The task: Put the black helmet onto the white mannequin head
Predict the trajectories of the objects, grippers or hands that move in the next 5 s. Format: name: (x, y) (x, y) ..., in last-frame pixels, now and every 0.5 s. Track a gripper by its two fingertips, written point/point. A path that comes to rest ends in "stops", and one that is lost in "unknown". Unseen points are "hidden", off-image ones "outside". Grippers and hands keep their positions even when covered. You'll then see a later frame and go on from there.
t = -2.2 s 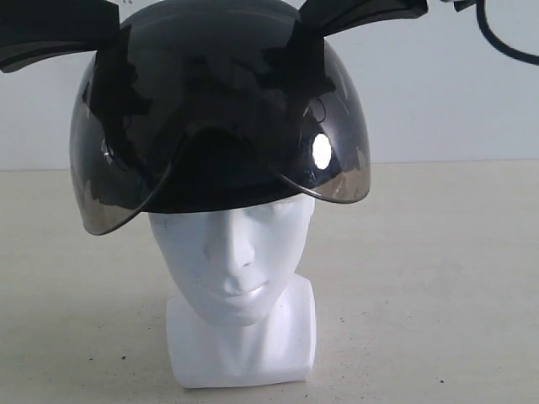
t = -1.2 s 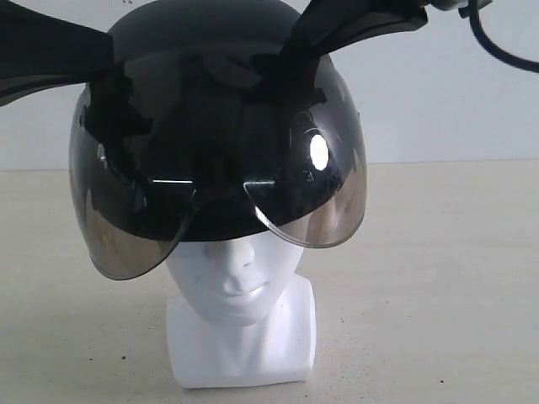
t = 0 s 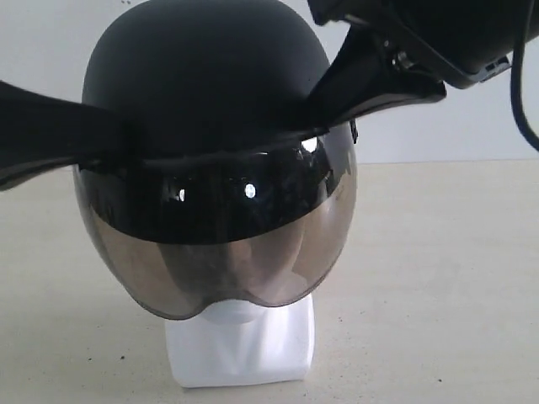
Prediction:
black helmet with tinted visor: (215, 157) (216, 159) (217, 163) (222, 163) (223, 164) (225, 164) (228, 162) (229, 159) (229, 158) (227, 159) (225, 160)
left gripper: (125, 133)/(123, 148) (130, 173)/(127, 184) (93, 86)/(93, 99) (117, 33)/(117, 45) (127, 25)/(126, 37) (114, 58)/(113, 70) (104, 86)/(103, 99) (101, 107)/(99, 119) (95, 112)/(94, 124) (75, 86)/(75, 100) (55, 61)/(55, 76)
right gripper: (302, 116)/(308, 128) (316, 219)/(323, 233) (382, 87)/(387, 103) (380, 111)/(383, 123) (368, 87)/(373, 98) (366, 86)/(372, 98) (363, 88)/(369, 100) (357, 87)/(363, 98) (366, 81)/(372, 93) (428, 61)/(434, 74) (490, 41)/(495, 56)

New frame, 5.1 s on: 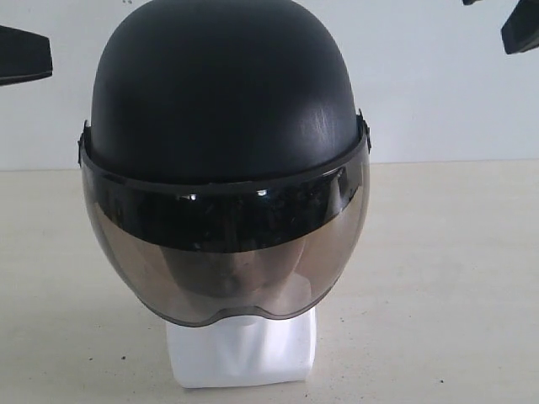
left gripper: (51, 56)/(51, 71) (42, 42)/(43, 60) outside outside outside outside outside outside outside outside outside

